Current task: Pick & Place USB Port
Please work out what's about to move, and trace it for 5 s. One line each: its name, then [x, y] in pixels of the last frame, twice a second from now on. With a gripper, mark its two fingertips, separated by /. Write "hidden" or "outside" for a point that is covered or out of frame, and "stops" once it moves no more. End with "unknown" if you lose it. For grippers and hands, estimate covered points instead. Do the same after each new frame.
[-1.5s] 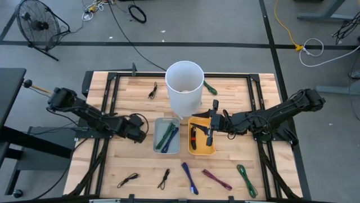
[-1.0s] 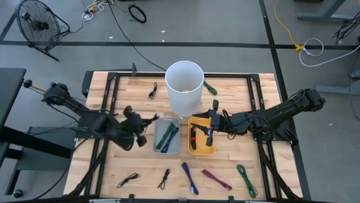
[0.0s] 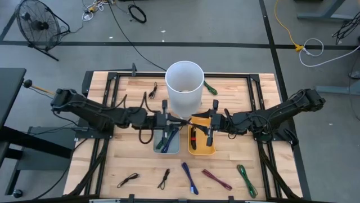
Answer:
black coiled USB cable: [185, 122] [187, 123] [188, 123] [190, 124] [195, 129] [199, 134] [202, 137] stops
robot's left gripper: [186, 122]/[186, 123] [189, 123]/[189, 124] [189, 122]/[189, 126] [178, 115]/[179, 121] [169, 113]/[171, 118] stops
robot's right gripper: [190, 123]/[192, 115] [189, 126]/[191, 118] [190, 122]/[190, 122] [194, 121]/[194, 121] [203, 134]/[203, 134] [206, 135]/[207, 133] [203, 129]/[206, 124] [214, 95]/[218, 92] [212, 84]/[218, 81] [208, 90]/[214, 87] [210, 92]/[216, 89]

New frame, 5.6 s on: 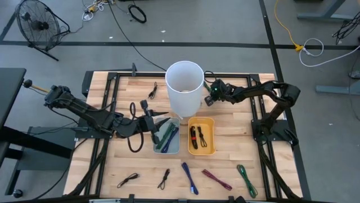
green coiled cable: [208, 87] [209, 83] [217, 76] [216, 87] [215, 108] [201, 127] [188, 133] [177, 135] [175, 133] [173, 131] [171, 130]
robot's left gripper: [168, 112]/[170, 118] [168, 112]/[170, 118] [168, 113]/[170, 118] [168, 113]/[170, 118] [168, 113]/[170, 118] [171, 118]/[172, 124] [174, 126]/[174, 132] [175, 129]/[174, 135] [175, 129]/[174, 135] [175, 128]/[174, 134] [175, 129]/[175, 130]
robot's right gripper: [213, 95]/[214, 94] [213, 88]/[213, 88] [224, 87]/[224, 86] [225, 99]/[225, 99] [225, 116]/[225, 116] [211, 133]/[211, 133] [194, 136]/[194, 136] [184, 134]/[184, 134] [186, 134]/[186, 133] [182, 131]/[182, 131] [182, 133]/[182, 129]

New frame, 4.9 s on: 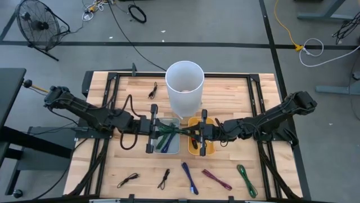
green coiled cable: [172, 130] [167, 129] [166, 131] [166, 134] [168, 135] stops
robot's left gripper: [175, 130]/[175, 131] [171, 129]/[171, 130] [165, 136]/[165, 137] [164, 136]/[164, 138] [162, 132]/[164, 137] [158, 138]/[158, 143] [135, 160]/[136, 166] [128, 167]/[129, 173] [129, 175]/[131, 180] [132, 179]/[133, 184] [132, 180]/[133, 186]
robot's right gripper: [182, 132]/[182, 129] [185, 130]/[186, 123] stops

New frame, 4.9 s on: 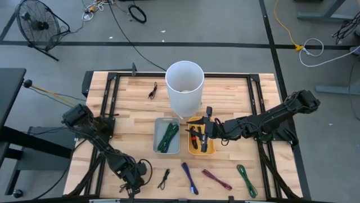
black coiled USB cable: [128, 183] [128, 182] hidden [164, 147] [173, 136] [184, 125] [188, 125] [191, 127] [197, 130] [202, 133] [204, 135]
robot's left gripper: [132, 180]/[133, 186] [134, 180]/[134, 182] [142, 167]/[142, 167] [163, 144]/[163, 145] [171, 132]/[171, 133] [182, 122]/[182, 122] [187, 128]/[187, 128] [186, 126]/[186, 128] [177, 120]/[177, 125] [168, 115]/[168, 121] [167, 115]/[167, 121]
robot's right gripper: [186, 129]/[187, 123] [186, 129]/[187, 123] [186, 129]/[187, 122] [186, 129]/[187, 122] [185, 129]/[187, 122] [186, 130]/[187, 123] [186, 129]/[187, 123] [187, 125]/[187, 125] [191, 125]/[191, 124] [201, 131]/[202, 131] [202, 129]/[205, 124]

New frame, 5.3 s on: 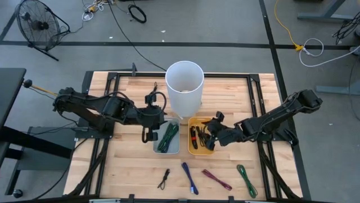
green coiled cable: [247, 181] [247, 181] [247, 181] [247, 181] [247, 181] [247, 180] [247, 180] [248, 180] [248, 179] [246, 173] [232, 157]
robot's left gripper: [167, 115]/[167, 121] [166, 115]/[166, 121] [165, 112]/[165, 118] [165, 106]/[165, 112] stops
robot's right gripper: [199, 132]/[202, 124] [205, 161]/[205, 154] [220, 172]/[224, 168] [234, 176]/[240, 174] [239, 182]/[244, 180] [239, 180]/[244, 177] [245, 178]/[250, 174] [244, 181]/[249, 178] [247, 179]/[248, 179] [245, 173]/[245, 173] [232, 159]/[232, 159]

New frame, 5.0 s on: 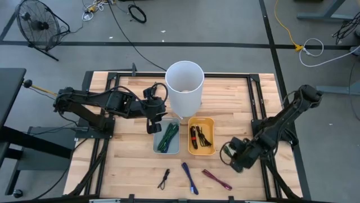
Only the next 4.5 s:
green coiled cable: [232, 157] [207, 144] [202, 136] [202, 133] stops
robot's left gripper: [166, 107]/[167, 113] [166, 107]/[167, 113] [177, 111]/[177, 118] [192, 124]/[191, 130] [198, 134]/[197, 140] [199, 130]/[198, 136] [196, 122]/[196, 129] [200, 130]/[200, 137] [197, 130]/[196, 137] [201, 131]/[200, 138]
robot's right gripper: [232, 159]/[232, 159] [206, 145]/[206, 145] [200, 136]/[200, 135] [201, 133]/[201, 133] stops

